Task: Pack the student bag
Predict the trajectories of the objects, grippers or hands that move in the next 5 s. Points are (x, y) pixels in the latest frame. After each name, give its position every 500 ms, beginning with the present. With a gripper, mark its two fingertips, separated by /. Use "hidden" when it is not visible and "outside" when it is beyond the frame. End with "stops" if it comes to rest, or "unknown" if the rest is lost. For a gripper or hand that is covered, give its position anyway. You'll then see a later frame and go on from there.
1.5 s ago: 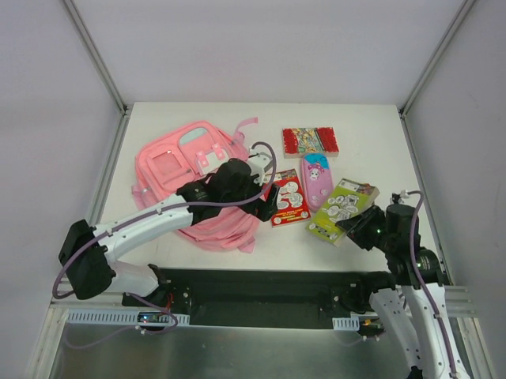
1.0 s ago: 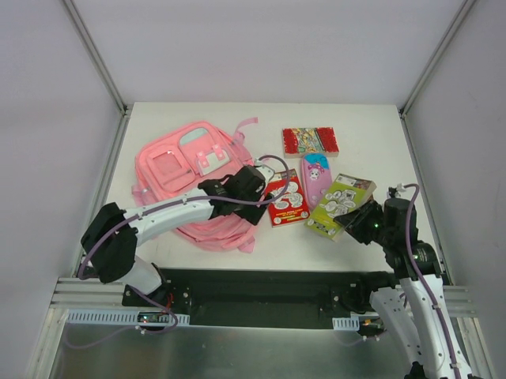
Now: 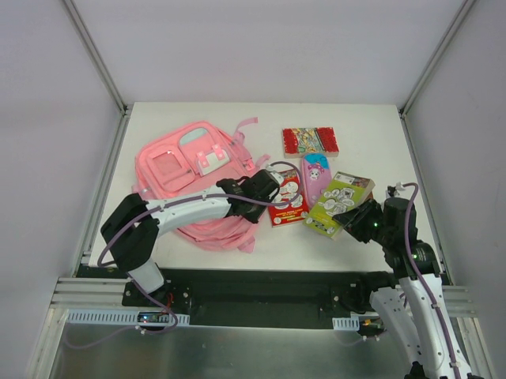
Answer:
pink backpack: (198, 186) (199, 186) (200, 187) (201, 188) (200, 189) (199, 192) (200, 192) (209, 191) (217, 190) (218, 188) (211, 187)
green book: (338, 205) (319, 202) (299, 200) (273, 205) (237, 210) (208, 198) (199, 192) (209, 186) (219, 181) (218, 177) (204, 174)
robot's left gripper: (251, 212)/(255, 215) (252, 212)/(252, 212) (241, 179)/(242, 179) (229, 172)/(230, 172) (226, 172)/(226, 172) (222, 173)/(222, 173) (221, 175)/(221, 175) (218, 177)/(219, 177) (215, 168)/(216, 168) (217, 171)/(217, 171) (203, 172)/(204, 172)
robot's right gripper: (335, 218)/(339, 221) (333, 219)/(336, 222) (317, 208)/(319, 210) (278, 216)/(280, 218) (246, 224)/(248, 226) (214, 203)/(216, 206) (201, 199)/(204, 202) (201, 202)/(211, 209) (228, 205)/(240, 210) (224, 209)/(237, 210) (263, 187)/(279, 189)

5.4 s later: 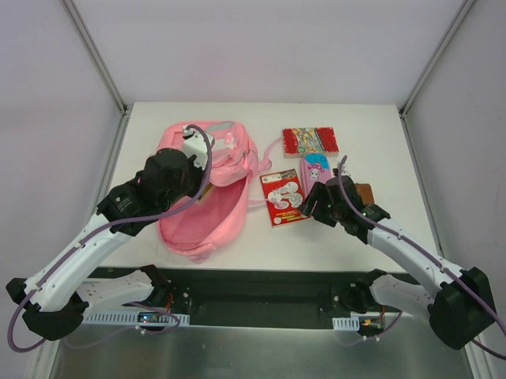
red book with white circles: (285, 197) (284, 197) (282, 195) (281, 206) (282, 219) (282, 223) (282, 223) (279, 221) (273, 219) stops
robot's left gripper: (204, 172)/(204, 172) (207, 174)/(208, 175) (207, 175)/(208, 175) (208, 176)/(209, 177) (209, 176)/(209, 177) (209, 176)/(210, 177) (210, 178)/(211, 179) (212, 181)/(213, 181) (213, 183)/(213, 183) (212, 183)/(212, 183) (207, 179)/(226, 192)
robot's right gripper: (299, 209)/(314, 215) (301, 211)/(315, 218) (300, 213)/(306, 216) (300, 213)/(300, 213) (304, 246)/(304, 246) (310, 261)/(321, 267) (297, 230)/(316, 239) (288, 223)/(308, 231) (289, 224)/(295, 226) (291, 224)/(291, 224) (296, 233)/(306, 237)

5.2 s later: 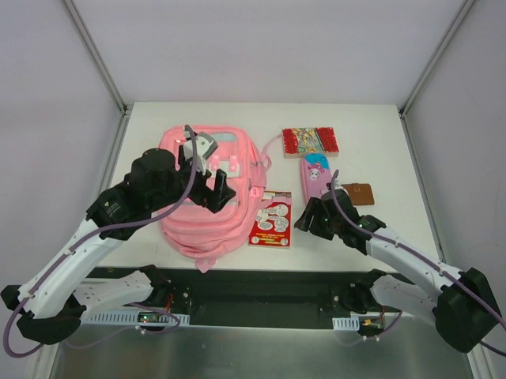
pink backpack: (210, 189) (209, 189) (209, 189) (200, 186) stops
robot's left gripper: (214, 174)/(236, 191) (265, 213)/(282, 225) (270, 222)/(288, 228) (248, 219)/(267, 222) (250, 221)/(269, 225) (259, 221)/(274, 223) stops
robot's right gripper: (296, 225)/(311, 230) (311, 219)/(327, 227) (319, 218)/(335, 228) (307, 221)/(323, 230) (291, 221)/(307, 230) (282, 214)/(294, 222) (280, 211)/(290, 219) (277, 215)/(290, 224) (275, 213)/(287, 223) (276, 209)/(287, 219) (279, 209)/(286, 216)

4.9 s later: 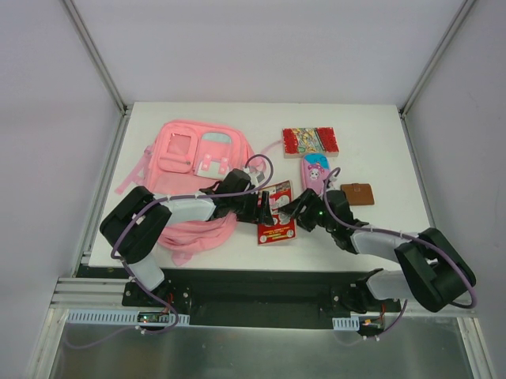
red book with white circles: (276, 212) (277, 215) (287, 212) (293, 211) (293, 212) (292, 213) (292, 215) stops
robot's left gripper: (261, 222)/(275, 223) (262, 223)/(275, 225) (259, 212)/(275, 217) (214, 205)/(239, 208) (180, 231)/(207, 221) (193, 213)/(220, 225) (187, 215)/(204, 239) (188, 222)/(199, 238) (194, 225)/(201, 235) (193, 229)/(200, 242) (196, 234)/(198, 237)
robot's right gripper: (278, 209)/(287, 217) (284, 216)/(287, 218) (296, 217)/(297, 218) (303, 215)/(305, 216) (303, 216)/(305, 217) (302, 217)/(304, 218) (302, 217)/(303, 218) stops

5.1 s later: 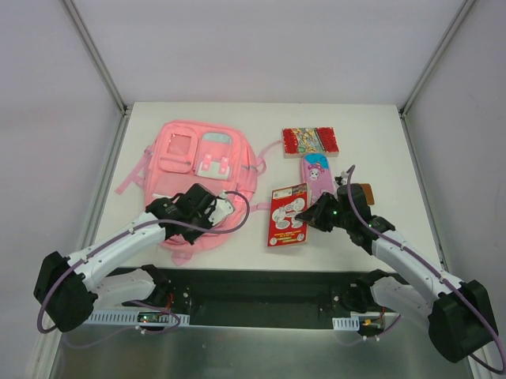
pink backpack: (199, 185) (202, 184) (213, 189) (215, 191) stops
red book with white circles: (288, 216) (287, 215) (278, 214) (245, 208) (217, 197) (206, 190) (204, 191) (203, 191) (205, 187) stops
robot's left gripper: (196, 233)/(197, 234) (208, 201)/(208, 201) (235, 187)/(235, 187) (234, 182)/(235, 183) (230, 180)/(230, 180) (224, 178)/(224, 178) (224, 178)/(225, 178) (222, 177)/(223, 177) (223, 173)/(224, 174) stops
robot's right gripper: (298, 217)/(299, 218) (297, 217)/(298, 218) (288, 217)/(289, 218) (255, 224)/(256, 225) (225, 198)/(227, 199) (216, 190)/(228, 197) (221, 201)/(233, 207) (217, 213)/(229, 218) (216, 212)/(228, 217) (207, 209)/(219, 215) (211, 209)/(215, 212)

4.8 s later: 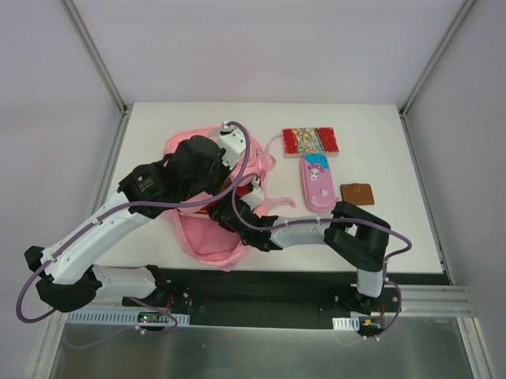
pink backpack: (217, 193) (216, 192) (214, 191) (216, 191) (202, 181) stops
robot's left gripper: (225, 172)/(225, 173) (223, 173)/(223, 174) (221, 175)/(222, 175) (220, 176)/(220, 177) (201, 177)/(201, 177) (193, 178)/(198, 180) (204, 164)/(224, 176) (212, 159)/(235, 171) (211, 149)/(238, 161) (213, 144)/(240, 155) (220, 141)/(246, 152)
robot's right gripper: (209, 208)/(219, 214) (218, 206)/(220, 207) (220, 194)/(226, 197) (220, 205)/(231, 208) (251, 215)/(261, 217) (284, 201)/(302, 209) (304, 196)/(322, 209) (290, 178)/(307, 190) (278, 171)/(295, 183) (294, 171)/(312, 184) (296, 166)/(315, 177)

